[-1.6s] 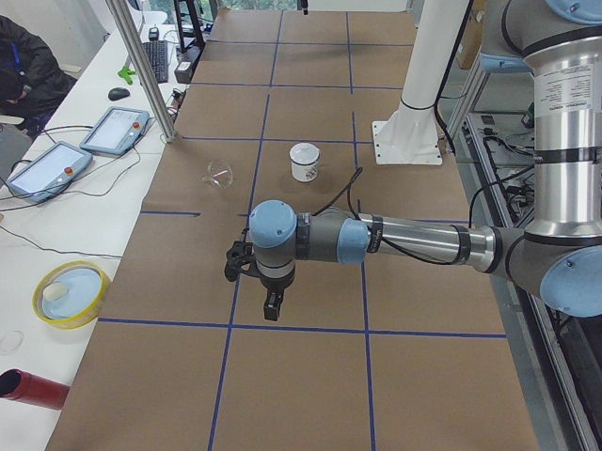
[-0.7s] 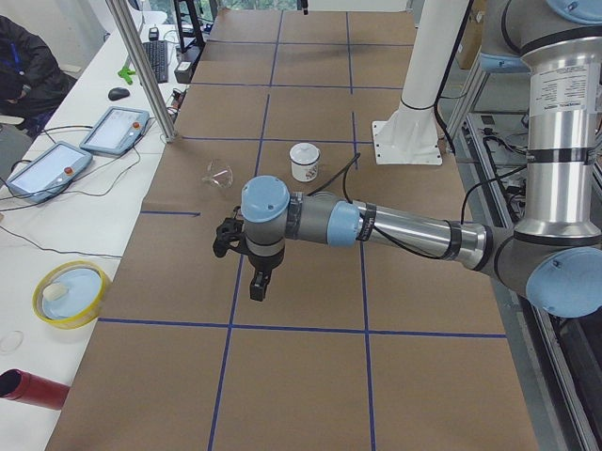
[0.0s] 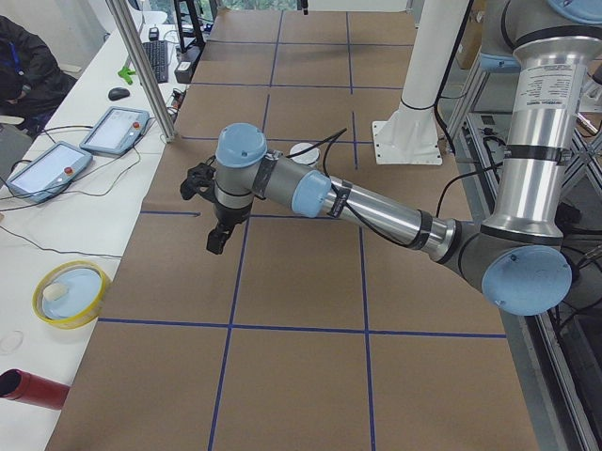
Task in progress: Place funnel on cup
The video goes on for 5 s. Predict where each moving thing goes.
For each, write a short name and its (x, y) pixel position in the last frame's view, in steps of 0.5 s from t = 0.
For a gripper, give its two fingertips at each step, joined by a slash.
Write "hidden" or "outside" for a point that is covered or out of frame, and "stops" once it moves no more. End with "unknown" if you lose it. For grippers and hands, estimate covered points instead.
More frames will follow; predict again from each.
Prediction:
white round lid: (304, 152) (304, 152) (304, 152) (304, 152) (304, 152) (304, 151) (304, 150) (304, 160) (304, 170) (308, 182) (312, 193)
robot's left gripper: (219, 252)/(238, 225) (238, 198)/(247, 174) (275, 159)/(275, 139) (303, 152)/(299, 135) (308, 154)/(305, 141) (308, 154)/(305, 143) (306, 149)/(305, 143) (298, 143)/(298, 136) (308, 170)/(309, 163) (316, 196)/(316, 189) (318, 202)/(318, 195)

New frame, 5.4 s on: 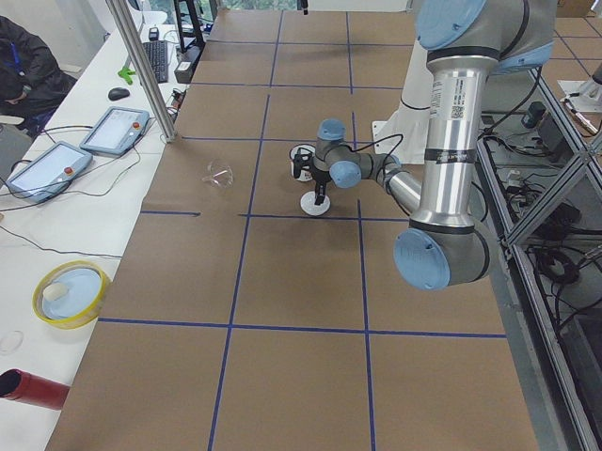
clear funnel: (218, 175) (218, 175) (218, 175) (218, 175) (218, 175) (217, 175) (213, 173) (217, 146) (243, 130) (280, 118) (296, 124)
robot's left gripper: (317, 204)/(318, 194) (302, 186)/(299, 166) (268, 163)/(256, 142) (236, 170)/(219, 153) (224, 174)/(207, 158) (216, 172)/(204, 161) (207, 164)/(206, 163) (205, 137)/(204, 137) (235, 106)/(235, 105) (271, 103)/(270, 102) (289, 117)/(289, 116)

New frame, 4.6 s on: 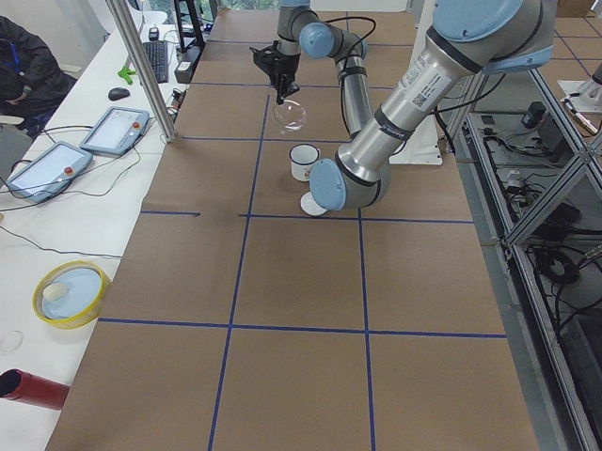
clear funnel: (290, 116) (298, 127) (304, 136) (304, 142) (305, 148) (305, 151) (305, 151) (305, 151) hidden hidden hidden
robot's left gripper: (279, 105)/(278, 105) (291, 120)/(291, 119) (300, 133)/(300, 132) (299, 140)/(299, 139) (299, 142)/(298, 141) (299, 143)/(297, 141) (301, 141)/(294, 131) (282, 157)/(282, 140) (252, 219)/(264, 198) (260, 308)/(276, 278) (276, 333)/(287, 298)

